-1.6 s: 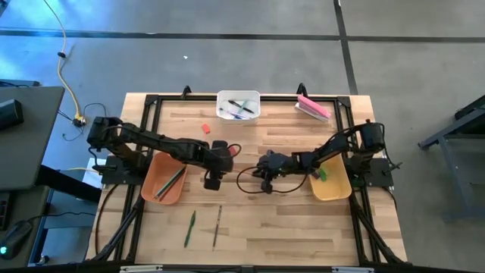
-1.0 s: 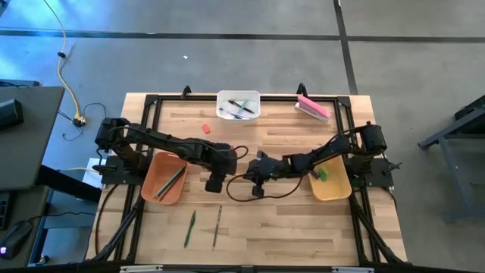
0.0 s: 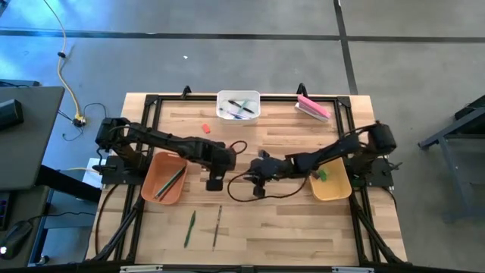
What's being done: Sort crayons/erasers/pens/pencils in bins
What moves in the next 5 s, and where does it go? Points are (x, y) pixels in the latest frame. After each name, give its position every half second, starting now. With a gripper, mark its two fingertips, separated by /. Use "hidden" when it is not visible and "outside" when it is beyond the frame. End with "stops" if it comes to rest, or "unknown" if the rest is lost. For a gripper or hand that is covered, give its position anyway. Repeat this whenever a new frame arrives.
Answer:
orange pencil: hidden hidden (186, 163) (179, 166) (173, 169) hidden hidden hidden hidden (171, 186) (171, 186)
robot's left gripper: (224, 171)/(224, 172) (214, 171)/(214, 171) (182, 167)/(182, 167) (167, 172)/(167, 172) (168, 174)/(168, 174) (166, 176)/(166, 176) (167, 180)/(168, 181) (167, 178)/(171, 182) (205, 185)/(205, 185) (223, 166)/(223, 166) (222, 152)/(222, 152)
robot's right gripper: (244, 178)/(244, 175) (262, 174)/(262, 169) (266, 170)/(266, 170) (265, 171)/(265, 171) (265, 170)/(265, 170) (265, 172)/(265, 172) (266, 175)/(266, 175) (266, 175)/(266, 175) (266, 171)/(266, 171) (266, 157)/(266, 157) (252, 157)/(252, 156)

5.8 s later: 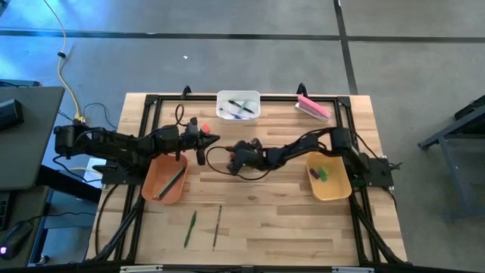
robot's left gripper: (220, 137)/(220, 137) (218, 132)/(218, 132) (216, 133)/(216, 133) (216, 133)/(216, 133) (216, 133)/(216, 133) (216, 133)/(216, 133) (216, 134)/(216, 134) (217, 138)/(217, 138) (224, 158)/(224, 158) (210, 188)/(210, 188) (187, 211)/(187, 211)
robot's right gripper: (231, 156)/(238, 149) (235, 153)/(236, 151) (242, 150)/(243, 149) (266, 150)/(267, 148) (314, 165)/(316, 163) (316, 173)/(318, 171) (315, 174)/(319, 172) (314, 174)/(317, 169) (280, 174)/(280, 173) (271, 172)/(271, 171) (267, 178)/(267, 178)

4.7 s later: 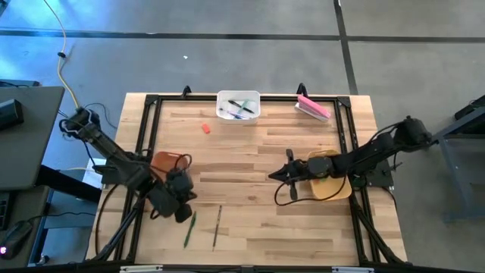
green pen: (190, 229) (190, 229) (190, 229) (190, 229) (190, 229) (192, 230) (197, 230) (208, 215) (219, 177) (231, 139) (239, 109)
robot's left gripper: (198, 196)/(198, 196) (180, 223)/(180, 223) (186, 234)/(188, 236) (183, 235)/(190, 240) (184, 238)/(189, 242) (186, 239)/(188, 240) (189, 238)/(190, 239) (199, 223)/(200, 223) (216, 189)/(217, 190) (223, 145)/(223, 146) (231, 112)/(231, 113)

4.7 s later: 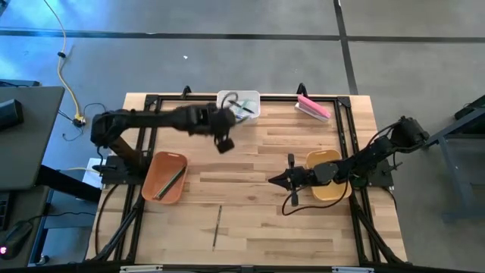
green pen: (235, 124) (240, 104) (238, 103) (239, 104) (238, 107) stops
robot's left gripper: (226, 129)/(227, 130) (232, 107)/(233, 107) (232, 104)/(232, 105) (232, 104)/(233, 107) (235, 105)/(235, 105) (212, 120)/(212, 120) (206, 124)/(210, 126) (201, 124)/(209, 126) (202, 130)/(210, 131) (197, 131)/(204, 133) (200, 133)/(203, 134)

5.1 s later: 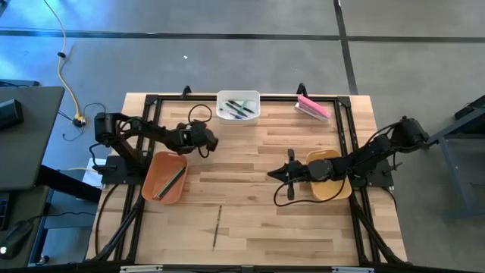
coral pink eraser: hidden hidden hidden hidden hidden hidden (231, 167) (239, 175) (243, 179) (247, 182) (248, 184)
robot's left gripper: (201, 133)/(203, 134) (204, 139)/(204, 139) (206, 138)/(207, 138) (200, 129)/(208, 131) (203, 129)/(209, 130) (211, 138)/(212, 140) (232, 165)/(233, 167) (240, 176)/(240, 178) (245, 183)/(245, 185) stops
robot's right gripper: (267, 175)/(267, 175) (267, 175)/(267, 175) (268, 175)/(268, 175) (268, 175)/(268, 175) (268, 175)/(268, 175) (268, 175)/(268, 175) (267, 169)/(267, 169) (256, 180)/(257, 176) (249, 188)/(249, 178) (248, 188)/(248, 180) (248, 188)/(248, 184)

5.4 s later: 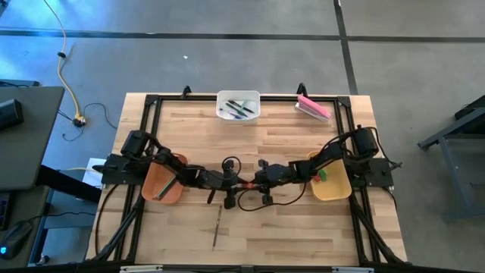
coral pink eraser: (248, 185) (248, 183) (257, 174) (292, 165) (313, 173) hidden hidden hidden hidden hidden hidden
robot's left gripper: (248, 185)/(248, 189) (239, 171)/(240, 178) (223, 162)/(223, 162) (222, 162)/(222, 162) (222, 162)/(222, 162) (222, 164)/(222, 164) (223, 167)/(224, 167) (237, 181)/(237, 181) (233, 197)/(233, 197) (223, 212)/(223, 212) (214, 230)/(216, 231)
robot's right gripper: (248, 188)/(248, 185) (249, 187)/(248, 185) (255, 177)/(255, 174) (291, 167)/(292, 166) (321, 175)/(324, 175) (321, 177)/(324, 176) (320, 179)/(327, 176) (313, 173)/(314, 172) (287, 170)/(287, 170) (287, 172)/(287, 172) (288, 176)/(288, 176)

